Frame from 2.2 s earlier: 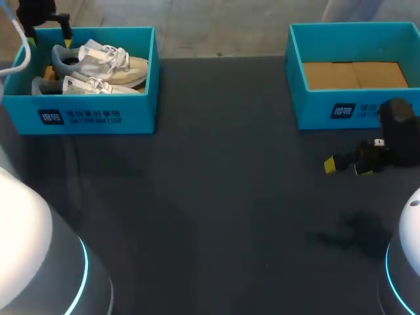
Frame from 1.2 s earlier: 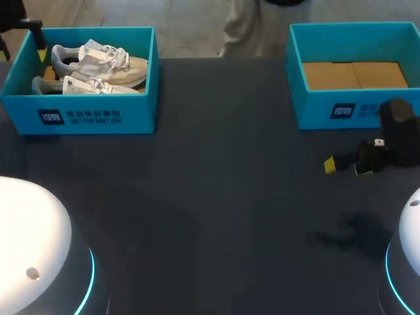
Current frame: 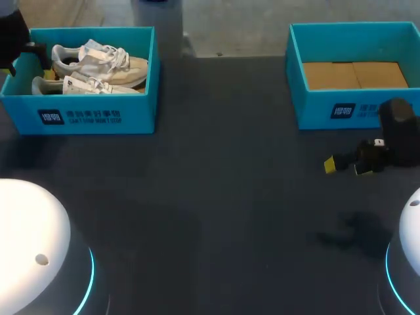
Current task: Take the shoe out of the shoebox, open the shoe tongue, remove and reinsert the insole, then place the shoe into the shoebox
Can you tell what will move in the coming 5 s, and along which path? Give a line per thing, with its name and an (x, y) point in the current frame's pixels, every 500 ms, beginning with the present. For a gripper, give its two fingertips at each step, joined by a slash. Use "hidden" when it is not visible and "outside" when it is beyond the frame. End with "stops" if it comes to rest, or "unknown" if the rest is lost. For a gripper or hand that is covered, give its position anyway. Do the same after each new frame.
white sneaker with black logo: (89, 94) (89, 94) (89, 94) (88, 94) (87, 92) (85, 81) (81, 71) (71, 54) (66, 43) (66, 43) (74, 45)
robot's left gripper: (46, 76)/(15, 75) (49, 83)/(24, 83) (46, 87)/(30, 86) (47, 94)/(33, 93) (42, 95)/(34, 95) (41, 93)/(36, 92) (34, 78)/(31, 77) (22, 57)/(18, 57) (15, 48)/(12, 48) (15, 48)/(12, 48) (23, 49)/(19, 49)

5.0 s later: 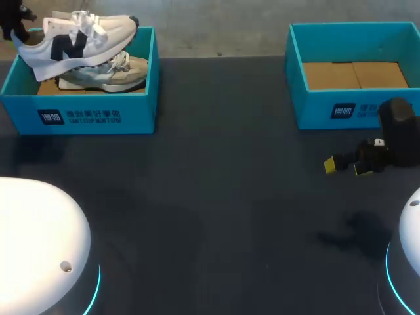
white sneaker with black logo: (74, 45) (93, 51) (125, 71) (158, 99) (187, 129) (195, 158) (203, 194) (206, 200) stops
robot's left gripper: (23, 49)/(19, 49) (38, 58)/(34, 57) (67, 80)/(63, 79) (98, 104)/(94, 103) (122, 132)/(118, 131) (128, 155)/(124, 153) (138, 188)/(134, 186) (145, 194)/(141, 193) (151, 192)/(143, 189) (172, 190)/(138, 183) (155, 169)/(118, 177)

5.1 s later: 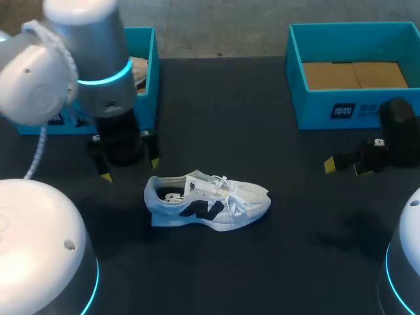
robot's left gripper: (150, 166)/(113, 177) (143, 162)/(108, 181) (136, 159)/(109, 187) (124, 164)/(107, 195) (126, 172)/(115, 202) (122, 176)/(114, 206) (123, 177)/(115, 206) (118, 186)/(113, 214) (119, 187)/(114, 215) (137, 186)/(133, 215) (155, 186)/(150, 214)

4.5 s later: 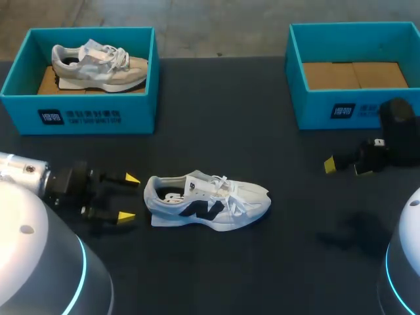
robot's left gripper: (137, 186)/(133, 215) (155, 186)/(150, 214) (166, 186)/(163, 214) (169, 191)/(166, 215) stops
robot's right gripper: (327, 169)/(355, 171) (327, 169)/(355, 171) (327, 169)/(355, 171) (327, 169)/(355, 171) (327, 169)/(355, 171) (327, 169)/(355, 171) (327, 169)/(355, 171) (324, 170)/(352, 172) (269, 164)/(304, 169) (231, 162)/(267, 166) (217, 168)/(253, 170)

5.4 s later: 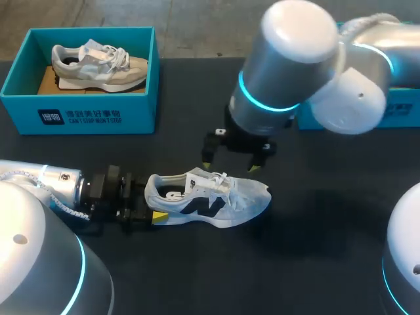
robot's right gripper: (209, 165)/(246, 168) (189, 169)/(228, 168) (180, 170)/(218, 168) (178, 182)/(214, 178) (177, 186)/(212, 179) (182, 190)/(216, 181) (185, 195)/(217, 186) (191, 195)/(222, 183) (205, 189)/(221, 182) (222, 183)/(223, 182) (236, 182)/(237, 182)

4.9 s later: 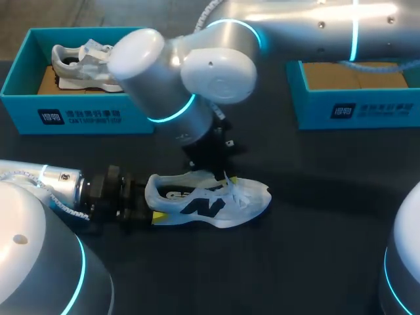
robot's right gripper: (232, 183)/(233, 182) (246, 181)/(247, 181) (253, 189)/(258, 188) (251, 190)/(271, 189) (238, 180)/(273, 177) (223, 164)/(260, 160) (195, 165)/(230, 149) (190, 173)/(206, 155) (201, 164)/(202, 164) (205, 164)/(205, 164) (194, 173)/(194, 173)

